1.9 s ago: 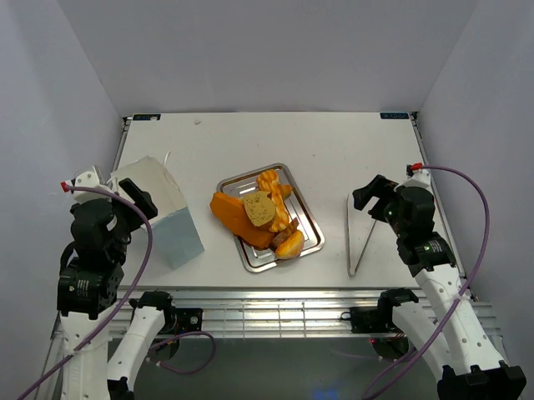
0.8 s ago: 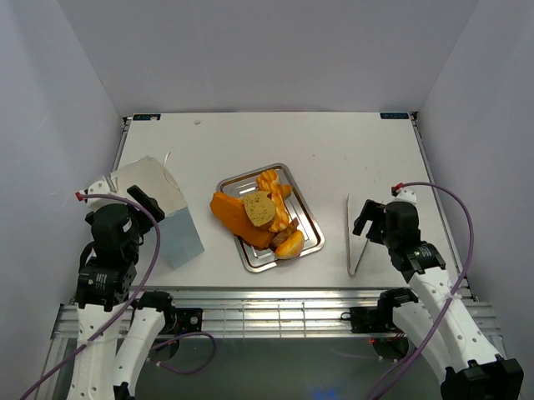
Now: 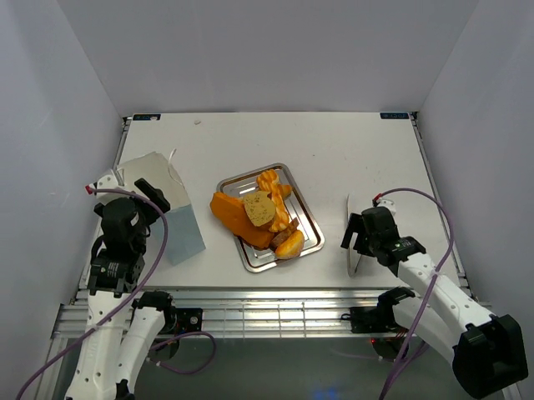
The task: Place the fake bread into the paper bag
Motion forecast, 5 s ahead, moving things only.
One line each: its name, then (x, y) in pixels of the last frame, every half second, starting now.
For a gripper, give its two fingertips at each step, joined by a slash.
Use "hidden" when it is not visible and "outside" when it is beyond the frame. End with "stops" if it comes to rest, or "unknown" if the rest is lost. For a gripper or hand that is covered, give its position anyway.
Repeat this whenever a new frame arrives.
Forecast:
metal tongs: (360, 236) (360, 236) (356, 234) (353, 233) (352, 233) (351, 229) (346, 221) (339, 214) (315, 215) (301, 216) (297, 221)
robot's right gripper: (344, 240)/(370, 247) (344, 237)/(369, 245) (342, 234)/(366, 241) (342, 234)/(365, 239) (343, 233)/(361, 236) (343, 231)/(361, 233) (344, 219)/(363, 220) (334, 216)/(350, 214) (308, 218)/(322, 213) (292, 224)/(304, 219) (290, 227)/(301, 222)

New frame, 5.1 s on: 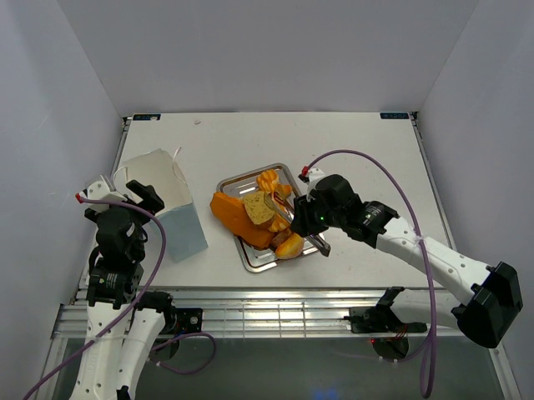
metal tongs: (297, 223) (297, 223) (296, 218) (295, 210) (290, 189) (264, 175) (234, 176) (215, 177) (210, 179) (210, 181) (225, 184)
speckled yellow bread slice: (259, 208) (258, 209) (260, 203) (255, 194) (240, 169) (205, 159) (170, 165) (159, 170) (156, 172) hidden (174, 212)
robot's left gripper: (122, 202)/(149, 184) (122, 202)/(149, 184) (116, 203)/(143, 184) (105, 195)/(135, 175) (102, 195)/(133, 175) (99, 202)/(129, 181) (106, 208)/(134, 188) stops
robot's right gripper: (290, 227)/(301, 223) (292, 228)/(297, 225) (291, 221)/(296, 219) (289, 215)/(293, 213) (283, 194)/(287, 192) (259, 181)/(262, 177) (230, 186)/(233, 182) (211, 186)/(214, 182) (206, 187)/(210, 183) (198, 188)/(204, 182) (218, 193)/(224, 186)

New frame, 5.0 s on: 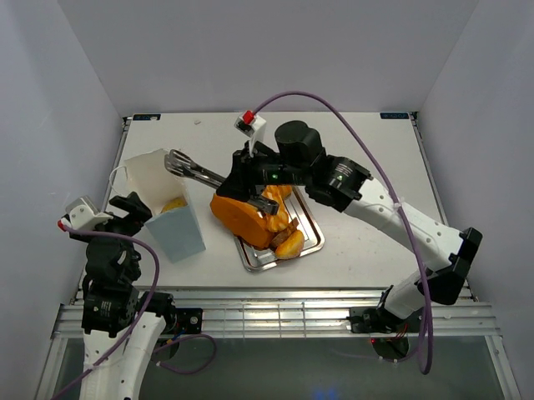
metal tongs: (221, 182) (267, 206) (290, 221) (282, 229) (274, 225) (271, 226) (270, 227) (270, 227) (272, 227) stops
robot's right gripper: (215, 192)/(222, 186) (265, 218)/(272, 211) (283, 230)/(296, 222) (276, 238)/(289, 228) (268, 232)/(282, 221) (265, 235)/(278, 225) (266, 234)/(274, 227) (265, 233)/(272, 227) (267, 233)/(273, 228) stops

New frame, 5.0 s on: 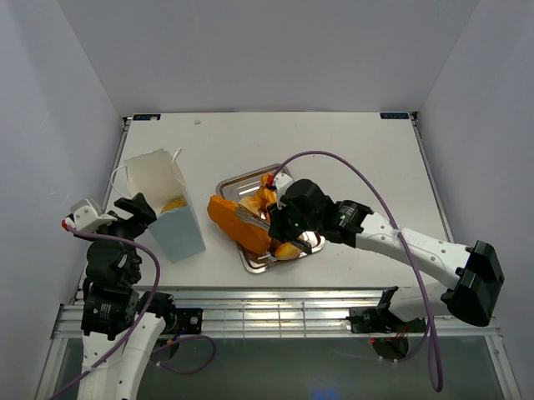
metal tongs: (274, 227) (279, 229) (277, 228) (278, 229) (279, 236) (280, 235) (280, 231) (282, 219) (275, 187) (258, 165) (227, 156)
large orange bread loaf: (239, 224) (246, 224) (248, 227) (248, 227) (247, 227) (246, 226) (245, 219) (246, 199) (233, 160) (208, 136) (167, 131)
robot's right gripper: (269, 233)/(275, 229) (273, 236)/(281, 229) (270, 236)/(280, 228) (272, 238)/(283, 229) (276, 243)/(283, 238) (276, 242)/(282, 237) (275, 237)/(282, 232) (275, 222)/(282, 218) (270, 194)/(277, 190) (253, 172)/(261, 167) (221, 163)/(228, 157)

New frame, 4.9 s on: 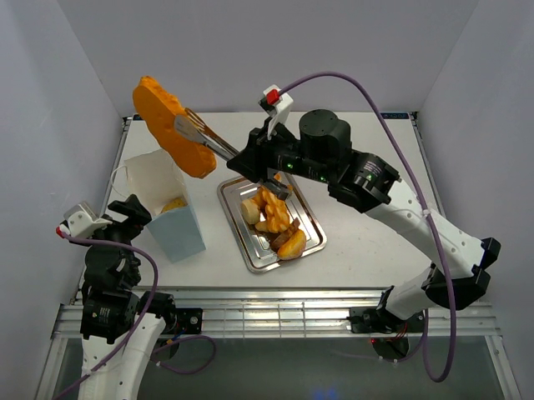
metal tongs: (233, 154) (202, 163) (192, 167) (187, 174) (190, 182) (189, 182) (189, 179) (207, 176) (253, 190) (289, 207) (298, 216)
large orange bread loaf: (173, 127) (144, 143) (136, 149) (135, 160) (148, 177) (164, 197) (171, 206) stops
robot's right gripper: (226, 163)/(233, 157) (199, 172)/(205, 166) (184, 176)/(190, 171) (184, 184)/(190, 180) (187, 193)/(194, 187) (185, 194)/(195, 186) (184, 192)/(194, 183) (197, 180)/(207, 170) (251, 201)/(262, 193) (284, 214)/(298, 209) (292, 219)/(306, 216)

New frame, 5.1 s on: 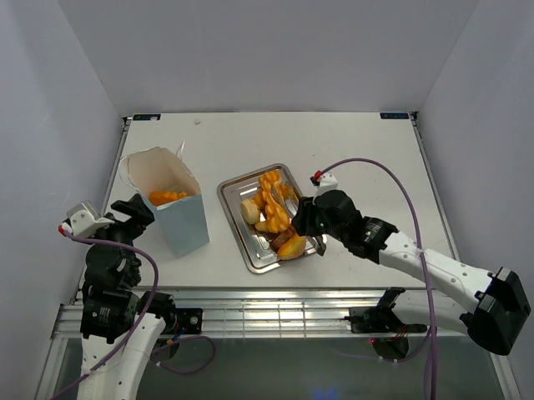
metal tongs: (300, 218) (294, 223) (295, 222) (292, 223) (294, 218) (294, 202) (285, 184) (241, 181) (207, 193) (192, 188) (186, 184)
braided golden bread: (274, 201) (272, 201) (272, 201) (271, 201) (270, 198) (265, 175) (249, 159) (193, 155) (160, 173) (147, 167) (144, 164)
robot's right gripper: (292, 221)/(305, 218) (286, 226)/(299, 223) (287, 225)/(301, 222) (286, 227)/(297, 225) (287, 221)/(296, 219) (288, 205)/(296, 202) (279, 190)/(286, 186) (236, 188)/(242, 182) (204, 207)/(210, 201) (186, 196)/(192, 190) (184, 192)/(191, 186)

